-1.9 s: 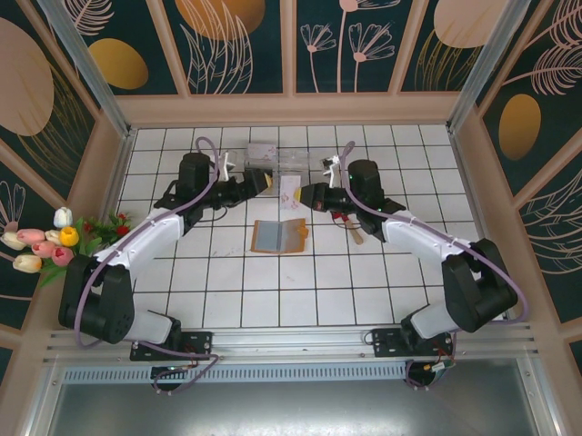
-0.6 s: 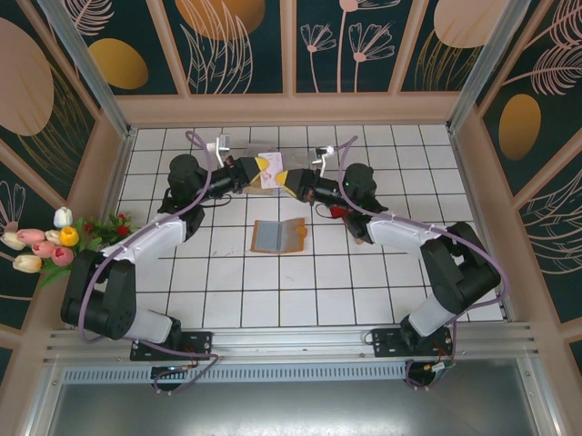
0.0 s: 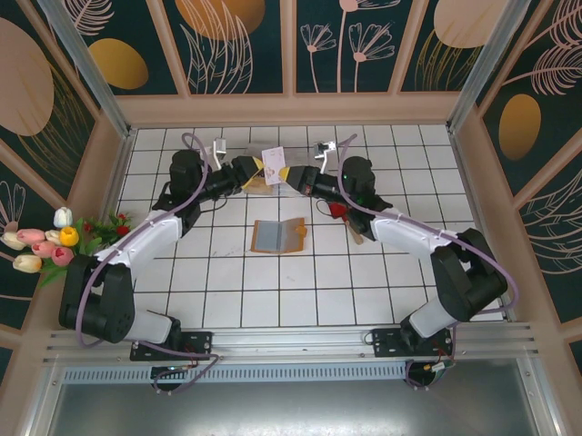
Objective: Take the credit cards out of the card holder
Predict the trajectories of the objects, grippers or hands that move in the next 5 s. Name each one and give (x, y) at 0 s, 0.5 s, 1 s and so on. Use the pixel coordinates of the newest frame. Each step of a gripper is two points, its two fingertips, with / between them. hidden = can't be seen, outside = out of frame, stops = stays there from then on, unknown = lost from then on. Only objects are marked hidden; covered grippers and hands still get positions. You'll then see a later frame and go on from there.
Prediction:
white floral card: (274, 166) (278, 142) (272, 140) (265, 143) (264, 146) (262, 149) stops
robot's left gripper: (255, 171)/(261, 164) (212, 197)/(234, 182) (206, 203)/(229, 188) (207, 208)/(231, 194) (209, 210)/(232, 196) (211, 212)/(234, 198) (211, 212)/(234, 199) (210, 211)/(233, 198) (215, 219)/(237, 208) (244, 230)/(256, 224) (256, 239)/(263, 235)
robot's right gripper: (281, 172)/(282, 172) (291, 147)/(291, 147) (279, 139)/(279, 139) (274, 144)/(274, 143) (274, 148)/(274, 148) (275, 149)/(276, 147) (275, 151)/(276, 148) (279, 137)/(287, 132) (283, 185)/(297, 185) (271, 227)/(282, 230) (278, 238)/(286, 241)

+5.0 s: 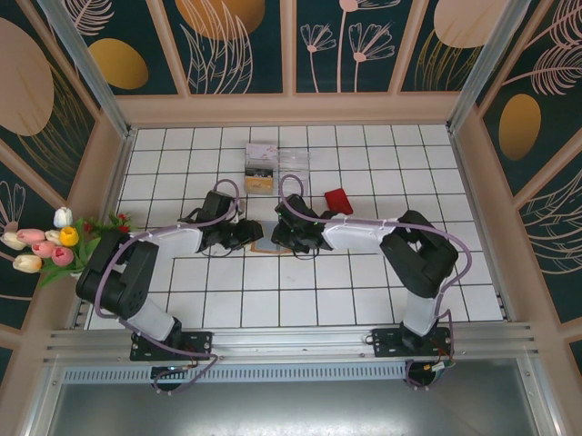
robot's left gripper: (256, 239)/(263, 235) (259, 240)/(263, 237) (257, 236)/(262, 234) (258, 240)/(263, 238) (262, 241)/(267, 239) (265, 241)/(269, 239) (281, 236)/(287, 233) (285, 240)/(294, 235) (277, 229)/(285, 227) (253, 230)/(259, 228) (258, 238)/(263, 236)
robot's right gripper: (278, 238)/(286, 241) (278, 241)/(286, 244) (279, 241)/(286, 244) (279, 241)/(286, 244) (277, 241)/(285, 244) (281, 233)/(291, 237) (293, 219)/(303, 225) (295, 219)/(306, 225) (295, 219)/(306, 225) (277, 225)/(285, 228) (275, 232)/(282, 235)

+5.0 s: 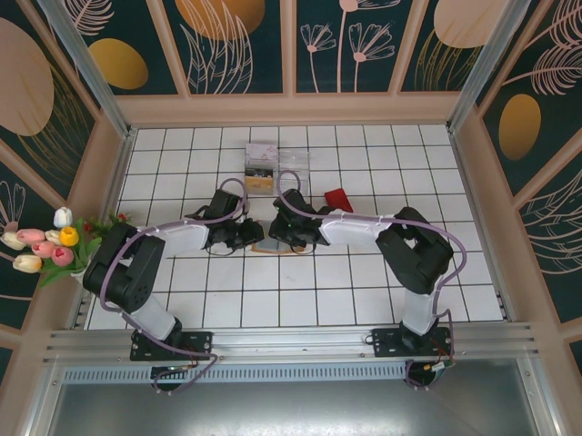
robot's left gripper: (258, 238)/(263, 236) (258, 239)/(264, 237) (264, 239)/(269, 238) (269, 237)/(273, 235) (278, 237)/(283, 234) (282, 238)/(288, 235) (283, 238)/(291, 234) (278, 237)/(283, 234) stops
robot's right gripper: (275, 232)/(282, 235) (277, 236)/(285, 239) (279, 237)/(285, 239) (283, 234)/(291, 237) (293, 221)/(302, 226) (294, 219)/(303, 225) (295, 216)/(304, 221) (293, 225)/(300, 229) (295, 233)/(302, 237) stops

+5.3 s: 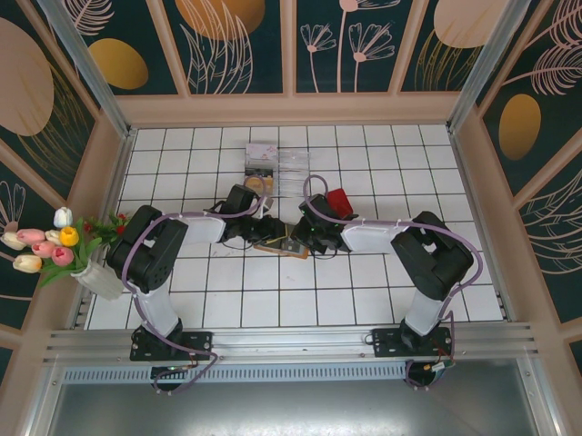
black VIP card: (292, 239) (291, 238) (290, 238) (290, 237) (286, 236) (277, 233) (267, 216) (272, 192) (280, 180) (280, 176) (286, 174)
robot's left gripper: (282, 237)/(287, 234) (281, 237)/(287, 234) (278, 236)/(284, 234) (279, 237)/(284, 235) (279, 237)/(279, 236) (272, 234)/(272, 234) (259, 223)/(260, 222) (264, 189)/(265, 189) (272, 180)/(273, 180) (271, 180)/(271, 180) (254, 193)/(266, 180)
robot's right gripper: (296, 236)/(301, 239) (296, 236)/(301, 239) (295, 236)/(300, 239) (294, 235)/(299, 238) (295, 235)/(300, 238) (300, 235)/(305, 238) (297, 216)/(308, 223) (294, 197)/(304, 207) (291, 181)/(292, 188) (291, 179)/(292, 180) (294, 183)/(294, 184)

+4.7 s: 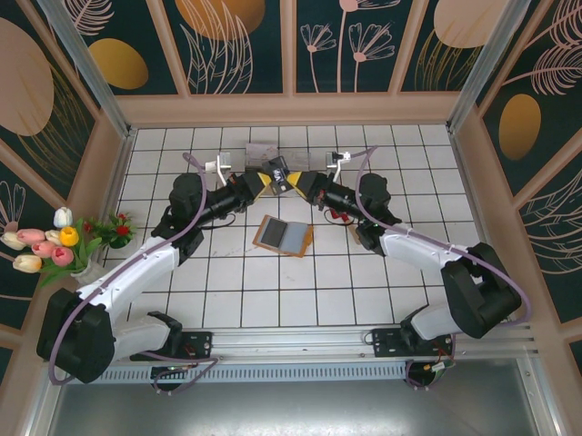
black VIP card: (278, 175) (291, 173) (278, 168) (264, 163) (260, 160) (260, 161) (260, 164) stops
robot's left gripper: (268, 181)/(269, 179) (240, 201)/(257, 184) (216, 218)/(238, 201) (210, 231)/(235, 215) (216, 232)/(240, 217) (224, 234)/(247, 219) (227, 235)/(250, 219) (229, 237)/(252, 221) stops
robot's right gripper: (290, 177)/(290, 177) (300, 174)/(300, 174) (283, 159)/(283, 159) (270, 161)/(270, 161) (266, 157)/(266, 157) (269, 160)/(269, 160) (270, 163)/(270, 163) (270, 165)/(270, 165) (266, 168)/(266, 168) stops

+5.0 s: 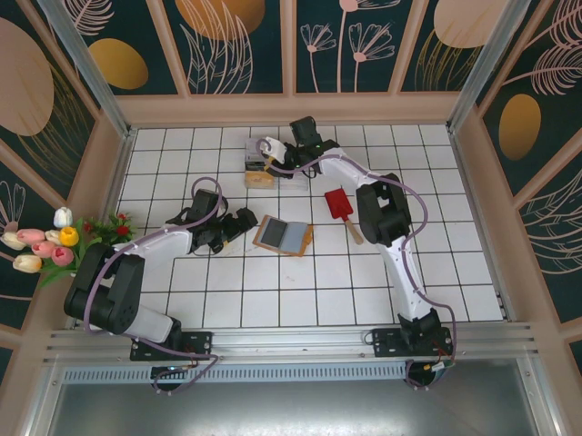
orange card holder: (283, 236) (283, 236) (283, 236) (283, 236) (283, 236) (283, 236) (293, 241) stops
robot's left gripper: (230, 238)/(253, 223) (230, 238)/(253, 223) (227, 234)/(250, 218) (228, 227)/(252, 213) (240, 226)/(255, 218) (242, 228)/(254, 221) (246, 229)/(257, 223) (267, 232)/(272, 230) (271, 240)/(274, 239) stops
robot's right gripper: (266, 169)/(266, 164) (263, 161)/(264, 158) (263, 154)/(265, 150) (279, 169)/(285, 168) (276, 224)/(281, 226) (270, 235)/(275, 238) (278, 240)/(287, 242) (289, 229)/(296, 231) (291, 236)/(295, 237) stops

